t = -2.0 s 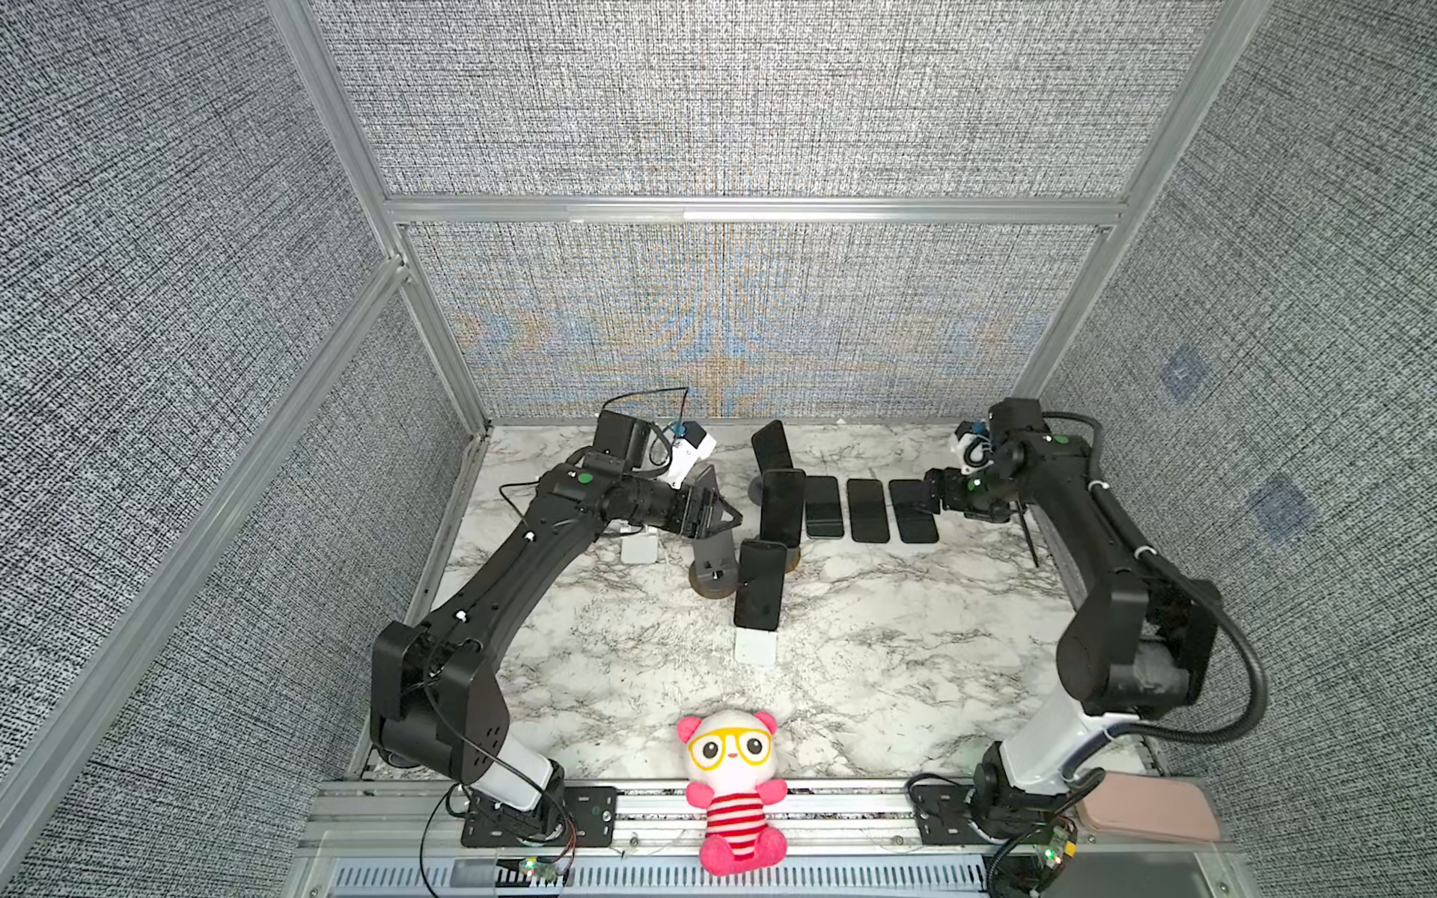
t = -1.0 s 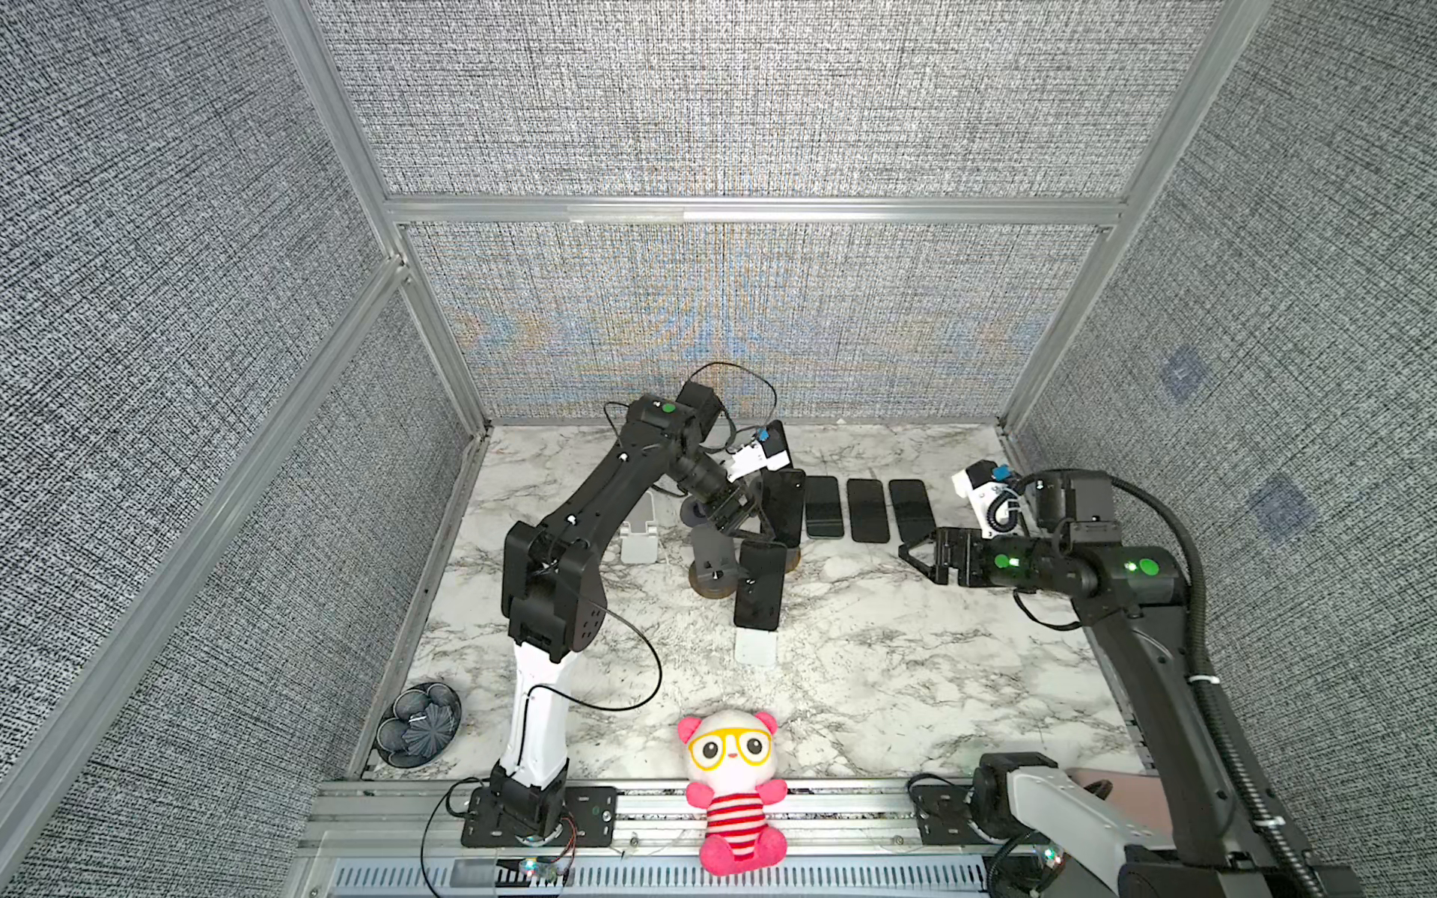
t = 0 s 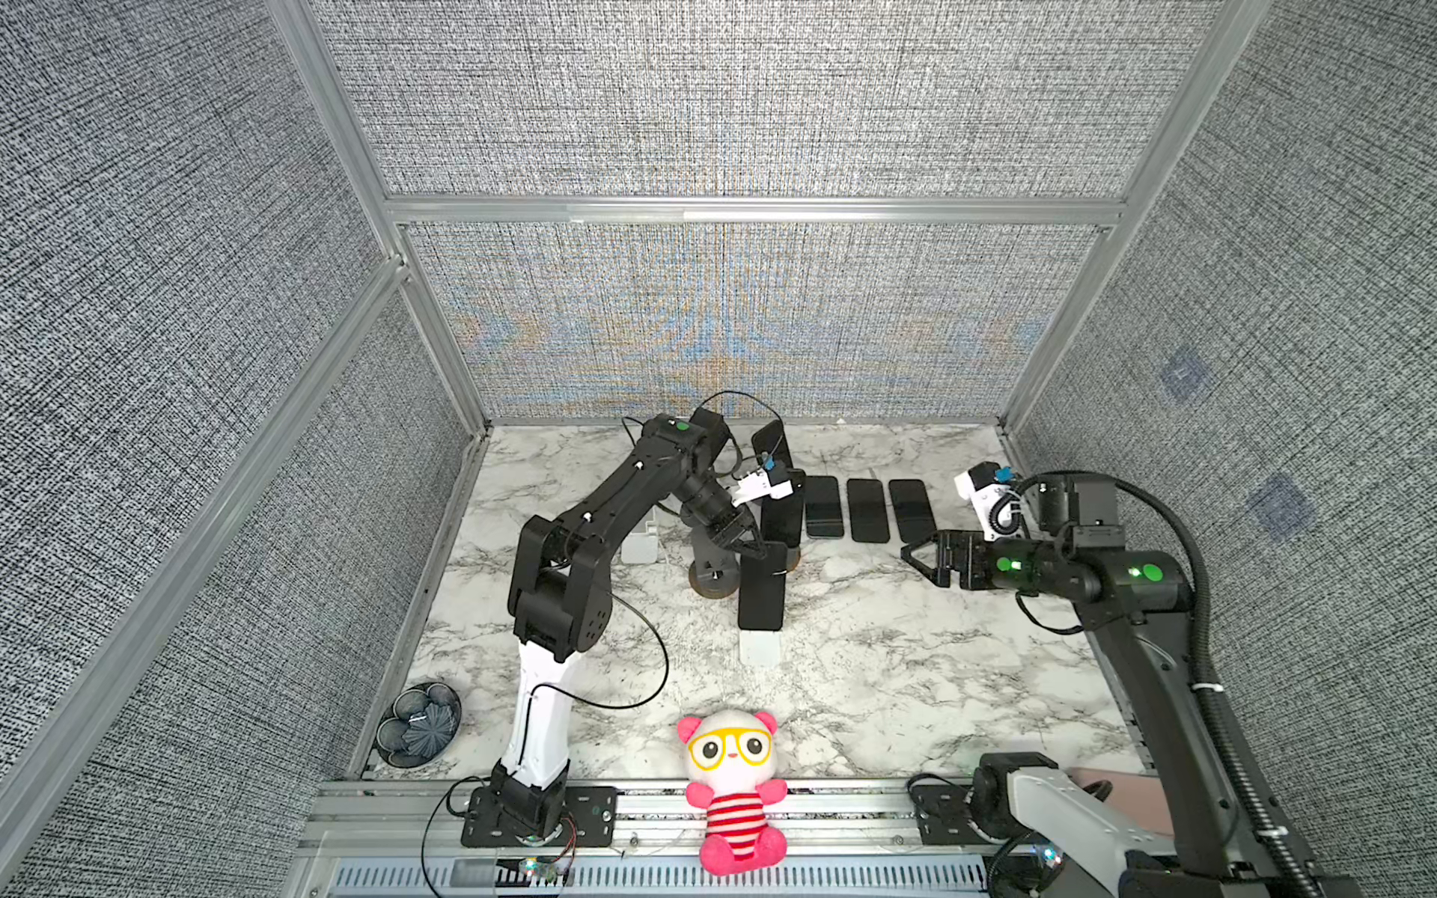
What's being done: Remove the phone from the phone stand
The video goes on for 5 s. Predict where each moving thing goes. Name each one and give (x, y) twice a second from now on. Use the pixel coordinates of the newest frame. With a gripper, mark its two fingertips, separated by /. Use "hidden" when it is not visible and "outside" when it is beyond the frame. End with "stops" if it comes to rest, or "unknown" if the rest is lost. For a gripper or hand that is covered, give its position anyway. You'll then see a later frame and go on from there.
black phone: (761, 586) (761, 588) (774, 577) (788, 566) (787, 554) (788, 548) (788, 548) (806, 543) (870, 554) (945, 584) (941, 586)
robot's left gripper: (762, 551)/(765, 556) (762, 557)/(763, 559) (766, 530)/(767, 532) (770, 523)/(773, 523) (766, 520)/(768, 519) (764, 515)/(766, 513) (764, 514)/(766, 513) (761, 518)/(769, 512) (739, 508)/(750, 499) (731, 504)/(739, 498) (729, 505)/(736, 499)
robot's right gripper: (903, 553)/(943, 553) (905, 553)/(946, 554) (875, 554)/(912, 545) (822, 560)/(856, 535) (778, 570)/(817, 536) (769, 567)/(804, 535) (770, 560)/(797, 535) (772, 552)/(800, 530) (861, 561)/(894, 549) (922, 590)/(955, 589) (918, 594)/(951, 595)

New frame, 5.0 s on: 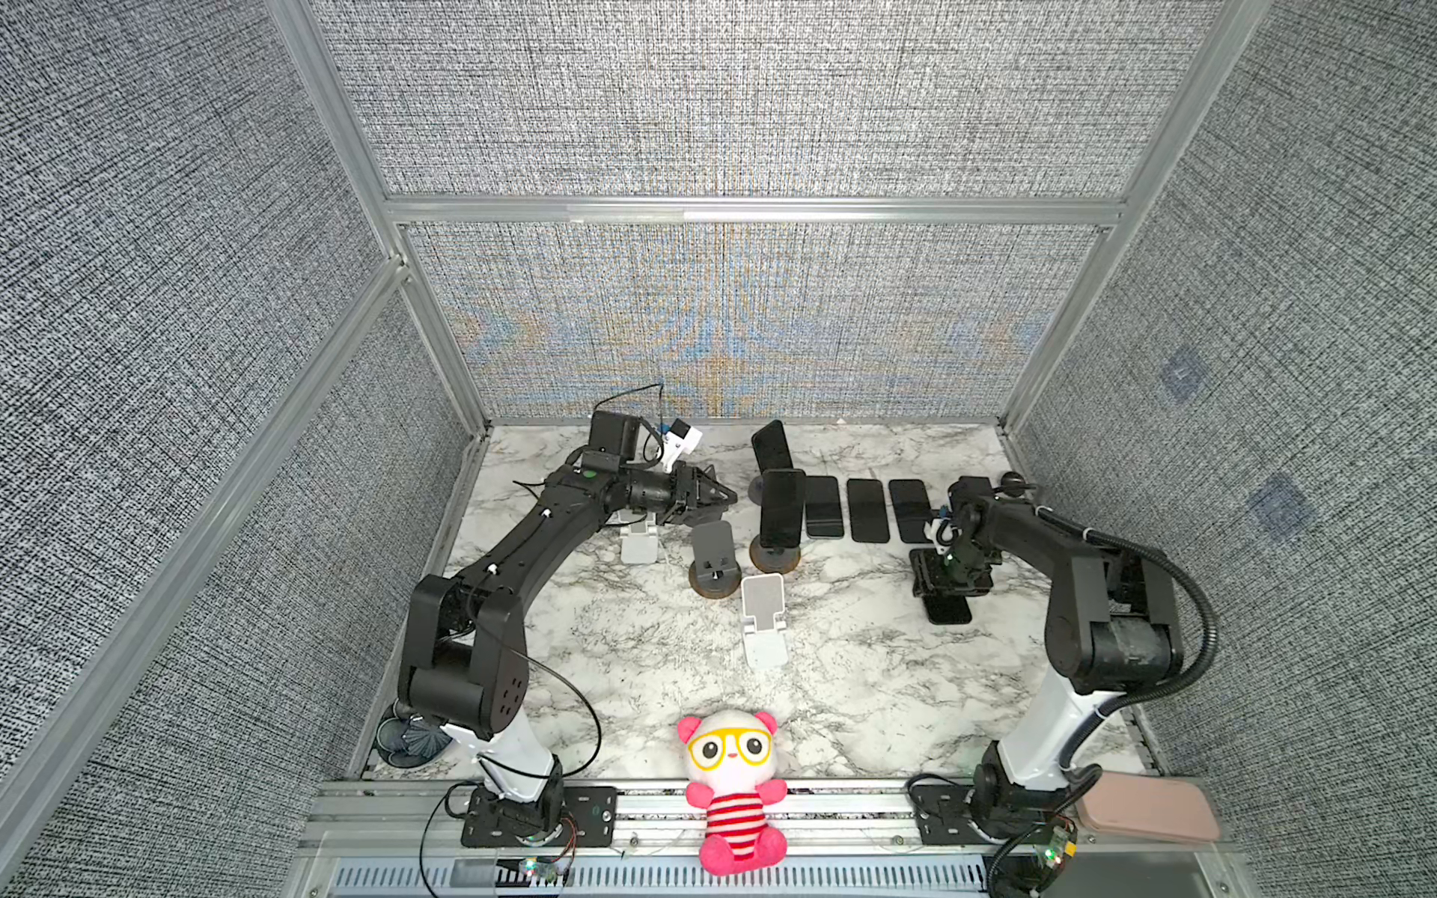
robot's left gripper: (729, 505)/(736, 499) (728, 503)/(735, 496) (728, 503)/(735, 496) (728, 503)/(735, 496) (728, 502)/(735, 496) (727, 502)/(735, 496) (714, 503)/(728, 499) (725, 456)/(745, 461) (767, 460)/(785, 470) (772, 475)/(782, 481) (779, 478)/(781, 479)
robot's right gripper: (918, 594)/(951, 594) (919, 596)/(952, 596) (919, 597)/(952, 596) (914, 595)/(958, 595) (912, 593)/(954, 592) (906, 591)/(952, 590) (913, 537)/(967, 540) (887, 548)/(929, 545) (883, 569)/(919, 566) stops

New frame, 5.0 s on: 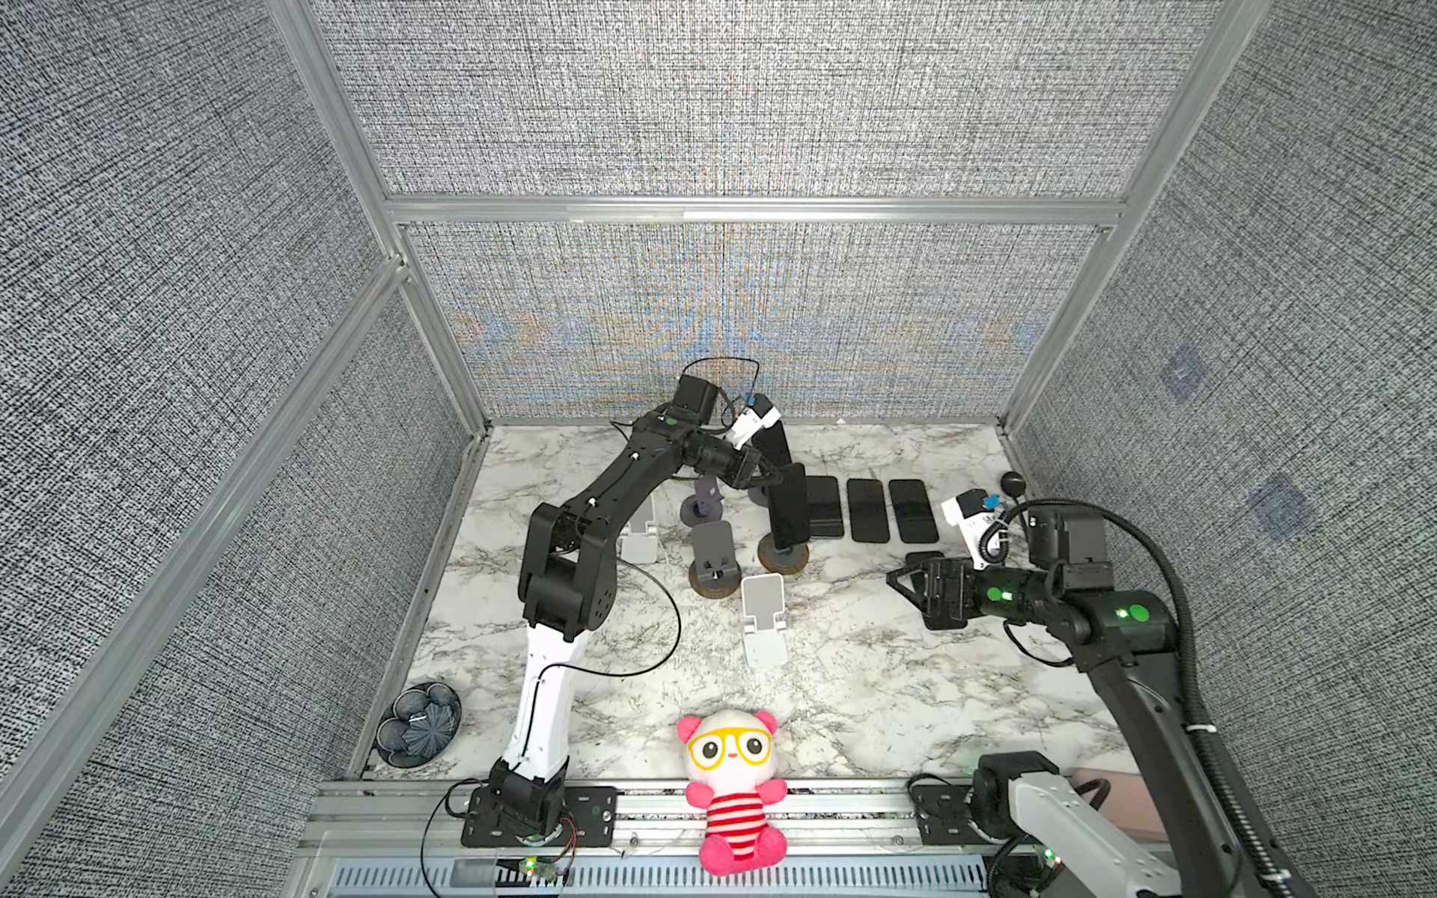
black phone: (788, 505) (790, 487) (790, 460) (777, 534) (780, 540) (781, 541) (783, 541) (794, 538) (851, 556) (902, 592) (894, 599)
robot's left gripper: (779, 478)/(781, 479) (779, 461)/(781, 462) (770, 431)/(773, 431) (753, 506)/(755, 504) (754, 511)/(757, 510) (755, 511)/(757, 509) (754, 510)/(756, 508) (751, 512)/(762, 501) (734, 511)/(755, 491) stops
robot's right gripper: (888, 578)/(925, 574) (895, 575)/(935, 570) (872, 541)/(911, 531) (811, 546)/(854, 526) (765, 553)/(809, 533) (759, 552)/(797, 535) (759, 550)/(789, 536) (761, 548)/(791, 534) (827, 550)/(861, 541) (880, 599)/(915, 595) (871, 604)/(904, 602)

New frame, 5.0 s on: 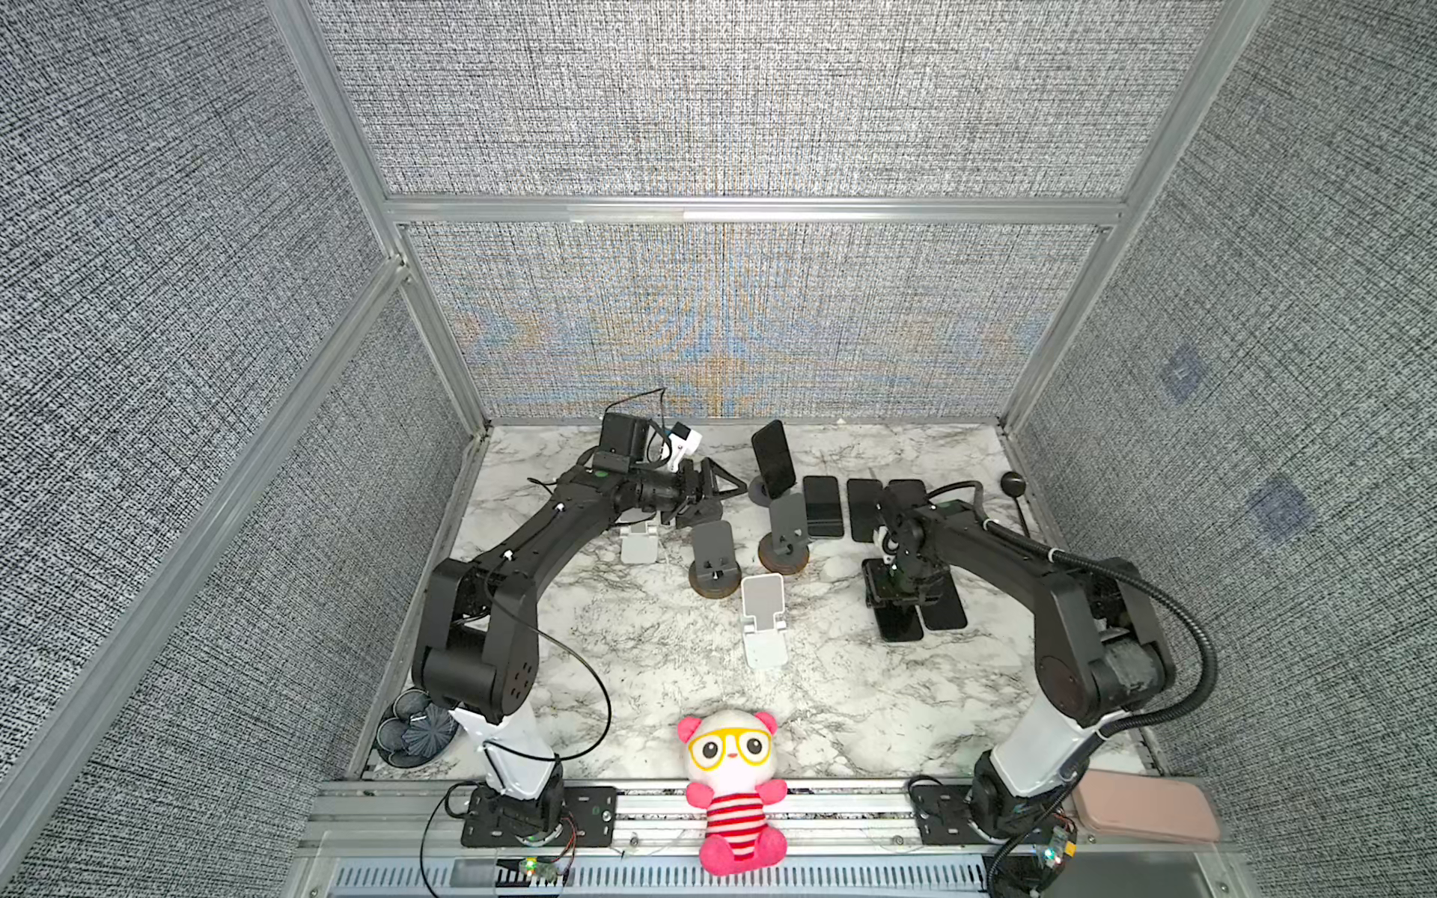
robot's left gripper: (723, 509)/(745, 490) (723, 509)/(745, 490) (723, 510)/(745, 490) (723, 510)/(745, 490) (723, 510)/(745, 490) (722, 506)/(745, 487) (695, 463)/(729, 457) (729, 420)/(758, 423) (753, 438)/(771, 441) (761, 437)/(763, 438) (767, 417)/(770, 417)

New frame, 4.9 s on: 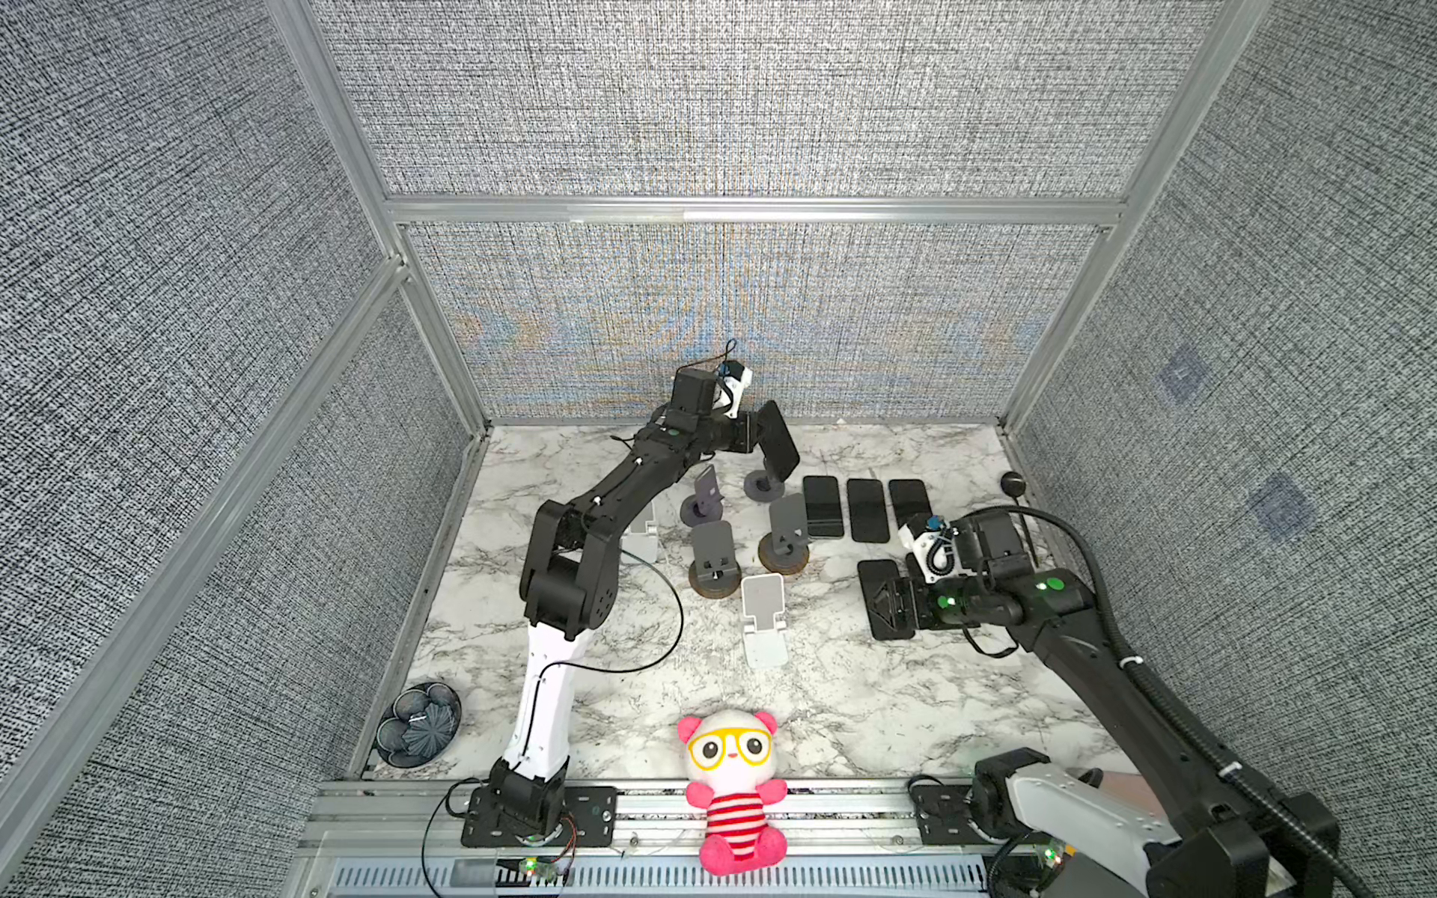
black phone: (777, 440) (779, 404) (772, 458) (777, 523) (779, 530) (779, 529) (779, 528) (811, 530) (870, 566) (854, 587) (837, 592)
robot's left gripper: (766, 427)/(768, 427) (765, 390)/(768, 391) (759, 439)/(761, 438) (760, 501)/(762, 500) (761, 506)/(763, 505) (759, 504)/(761, 503) (757, 504)/(762, 500) (738, 495)/(755, 479) (676, 484)/(700, 471) (640, 475)/(669, 464) (637, 477)/(665, 466)
robot's right gripper: (870, 605)/(911, 601) (874, 589)/(915, 584) (862, 554)/(901, 544) (797, 543)/(846, 517) (760, 548)/(803, 521) (759, 543)/(792, 524) (759, 542)/(789, 525) (780, 535)/(812, 521) (858, 580)/(895, 578) (829, 598)/(864, 597) (817, 598)/(850, 598)

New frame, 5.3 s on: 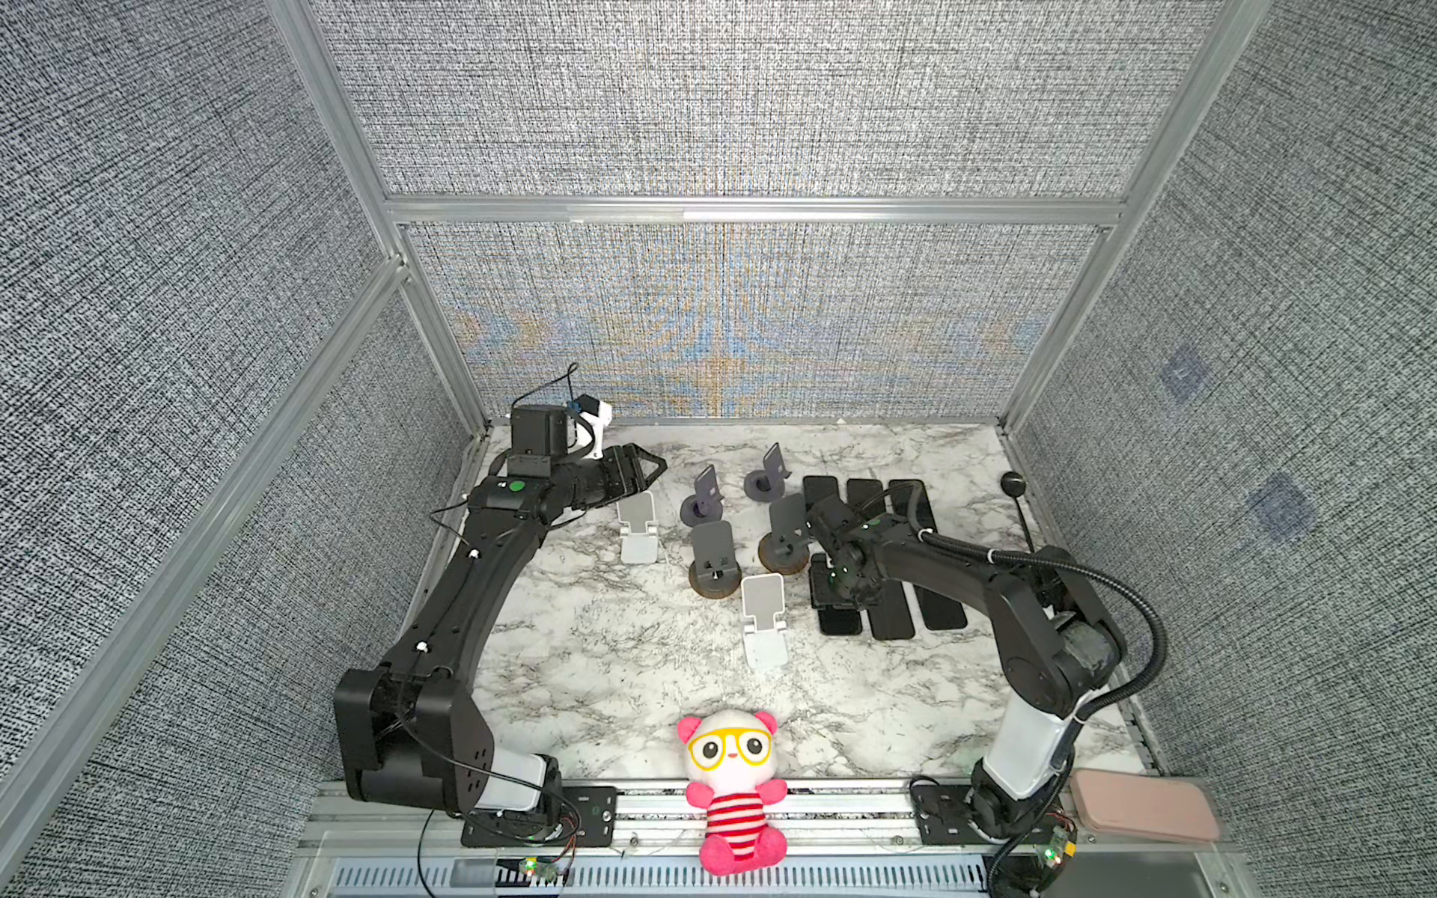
robot's left gripper: (637, 476)/(664, 465) (637, 474)/(664, 463) (637, 474)/(664, 463) (637, 473)/(664, 462) (623, 471)/(658, 462) (545, 529)/(601, 515) (529, 541)/(586, 532) (517, 531)/(575, 524) (519, 540)/(575, 533) stops
robot's right gripper: (817, 601)/(850, 601) (818, 603)/(851, 603) (812, 602)/(856, 602) (808, 600)/(856, 598) (845, 549)/(903, 543) (889, 546)/(949, 539) (893, 572)/(951, 567) (898, 549)/(956, 546) (906, 550)/(963, 550) stops

